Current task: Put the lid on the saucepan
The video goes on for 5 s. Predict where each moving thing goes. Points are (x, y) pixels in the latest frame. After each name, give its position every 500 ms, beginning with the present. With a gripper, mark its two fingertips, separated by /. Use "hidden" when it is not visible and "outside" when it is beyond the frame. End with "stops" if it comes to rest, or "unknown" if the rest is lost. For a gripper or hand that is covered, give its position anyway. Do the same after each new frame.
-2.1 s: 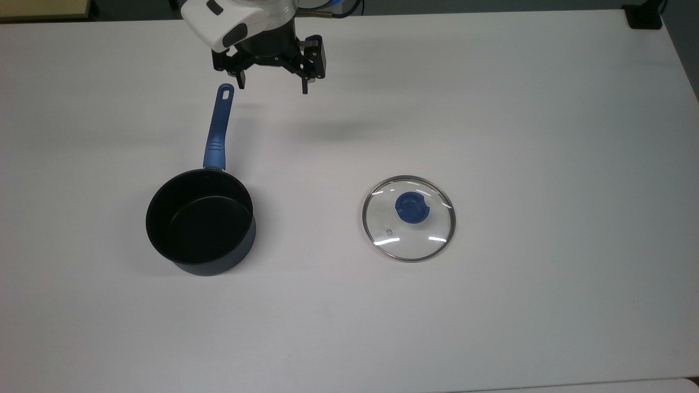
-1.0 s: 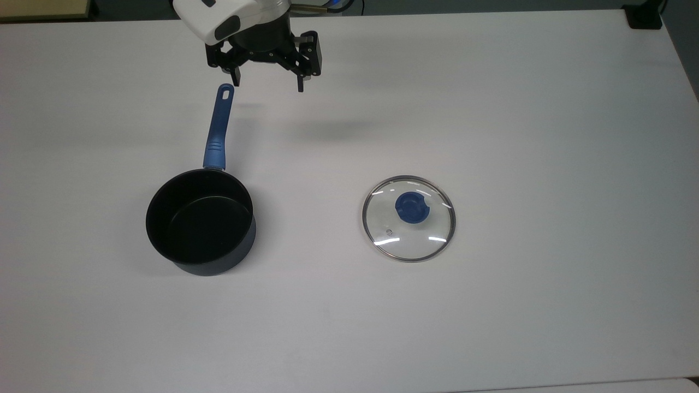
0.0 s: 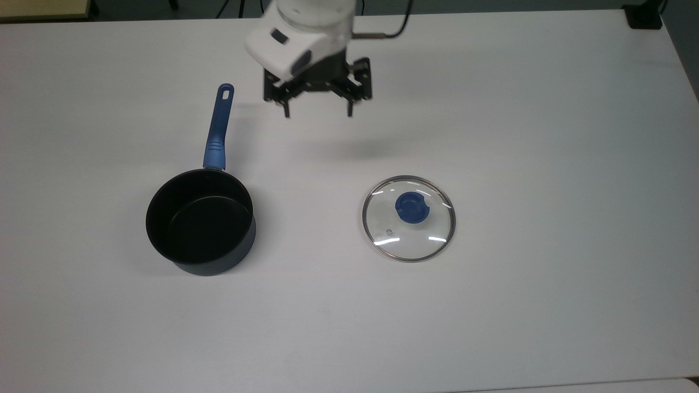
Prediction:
glass lid with blue knob: (408, 218) (408, 218) (408, 218) (408, 218) (409, 218) (413, 218) (416, 217) (415, 216) (364, 219) (299, 210) (252, 208)
gripper: (289, 112)/(346, 112) (353, 164)/(404, 157) (386, 192)/(433, 183) (397, 206)/(443, 198) (390, 216)/(434, 209) (402, 216)/(433, 211) (406, 216)/(436, 211) (405, 214)/(437, 209) (348, 212)/(383, 211) (281, 201)/(317, 203) (230, 197)/(267, 201)

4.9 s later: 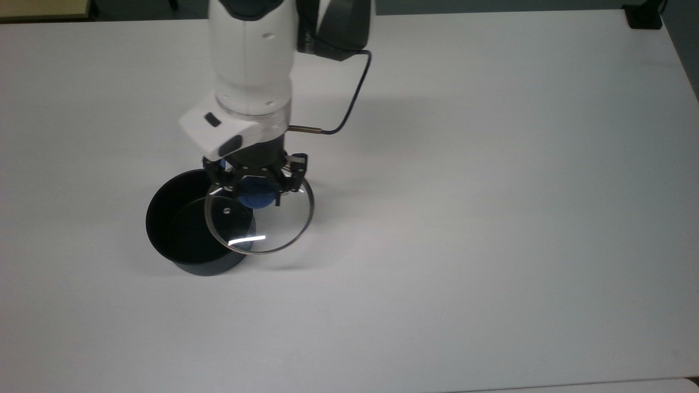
glass lid with blue knob: (259, 209) (220, 205) (199, 210) (197, 220) (198, 222) (207, 214) stops
gripper: (238, 198)/(274, 201) (201, 193)/(236, 199) (177, 198)/(212, 204) (176, 209)/(210, 216) (176, 209)/(211, 216) (185, 206)/(220, 211) (183, 205)/(224, 211) (174, 201)/(228, 209) (181, 131)/(239, 139) (221, 57)/(283, 62) (226, 43)/(286, 51)

